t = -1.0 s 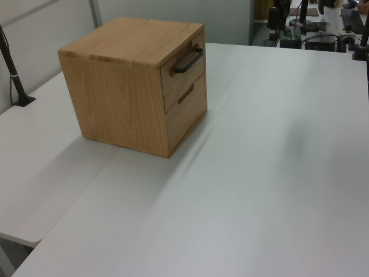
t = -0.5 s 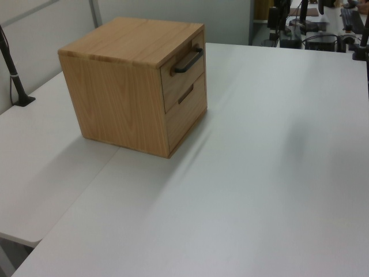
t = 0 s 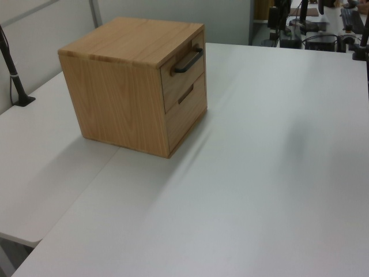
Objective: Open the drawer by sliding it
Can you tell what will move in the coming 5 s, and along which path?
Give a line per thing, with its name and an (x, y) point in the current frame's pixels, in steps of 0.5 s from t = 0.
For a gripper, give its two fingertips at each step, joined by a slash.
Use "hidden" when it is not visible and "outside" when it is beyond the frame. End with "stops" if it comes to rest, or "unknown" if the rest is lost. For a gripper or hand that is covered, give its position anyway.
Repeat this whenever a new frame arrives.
wooden drawer with black handle: (153, 69) (153, 69) (153, 69) (153, 69) (153, 69) (153, 69) (154, 69) (158, 69) (181, 72) (205, 74) (225, 76)
gripper: (282, 31)/(273, 40) (280, 34)/(272, 44) (276, 40)/(268, 49) (255, 51)/(240, 58) (235, 52)/(214, 48) (202, 68)/(186, 59) (192, 68)/(187, 65) (196, 67)/(191, 64) (228, 70)/(223, 67) (256, 72)/(251, 70) (281, 73)/(272, 70)

